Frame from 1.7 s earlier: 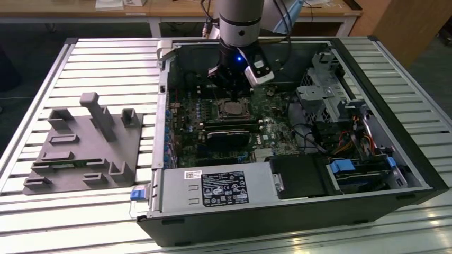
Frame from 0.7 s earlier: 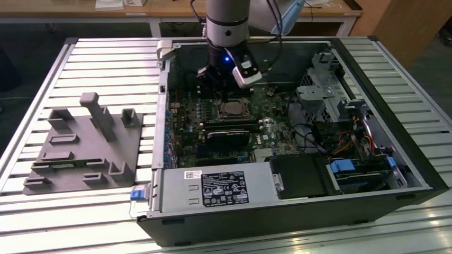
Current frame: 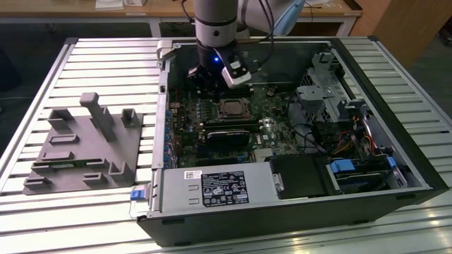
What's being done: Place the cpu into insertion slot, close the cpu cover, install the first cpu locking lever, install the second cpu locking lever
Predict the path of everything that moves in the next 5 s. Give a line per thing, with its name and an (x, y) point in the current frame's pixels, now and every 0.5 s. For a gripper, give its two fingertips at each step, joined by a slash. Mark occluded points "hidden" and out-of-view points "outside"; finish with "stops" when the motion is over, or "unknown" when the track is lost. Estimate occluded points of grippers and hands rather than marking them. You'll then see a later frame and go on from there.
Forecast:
first metal cpu locking lever: (213, 94) (213, 94) (213, 94) (213, 94) (213, 94) (213, 94) (214, 93) (219, 92) (224, 93) (228, 95) (228, 95)
gripper: (218, 104)/(218, 104) (215, 104)/(215, 104) (213, 102)/(212, 102) (211, 99)/(211, 99) (210, 94)/(210, 94) (210, 91)/(210, 91) (211, 91)/(211, 91) (217, 91)/(217, 91) (223, 91)/(222, 91) stops

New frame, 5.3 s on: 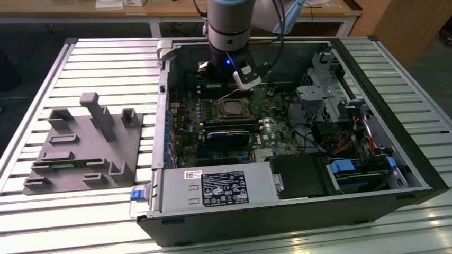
gripper: (226, 92)/(226, 92) (229, 92)/(229, 92) (232, 92)/(232, 92) (232, 94)/(232, 94) (233, 95)/(232, 95) (233, 94)/(233, 94) (234, 94)/(234, 94) stops

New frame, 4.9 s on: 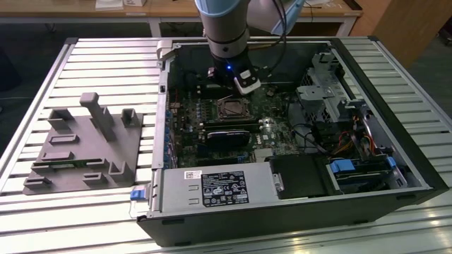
second metal cpu locking lever: (244, 107) (242, 107) (241, 107) (239, 107) (238, 107) (237, 107) (236, 108) stops

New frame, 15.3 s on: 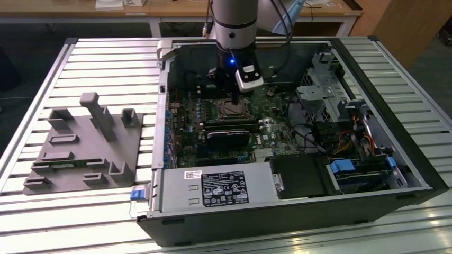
gripper: (237, 106)/(236, 106) (237, 105)/(237, 105) (237, 105)/(237, 105) (239, 107)/(238, 107) (239, 109)/(239, 109) (240, 112)/(240, 112) (240, 113)/(240, 113) (239, 114)/(239, 114) (236, 115)/(236, 115) (234, 117)/(234, 117) (233, 118)/(233, 118)

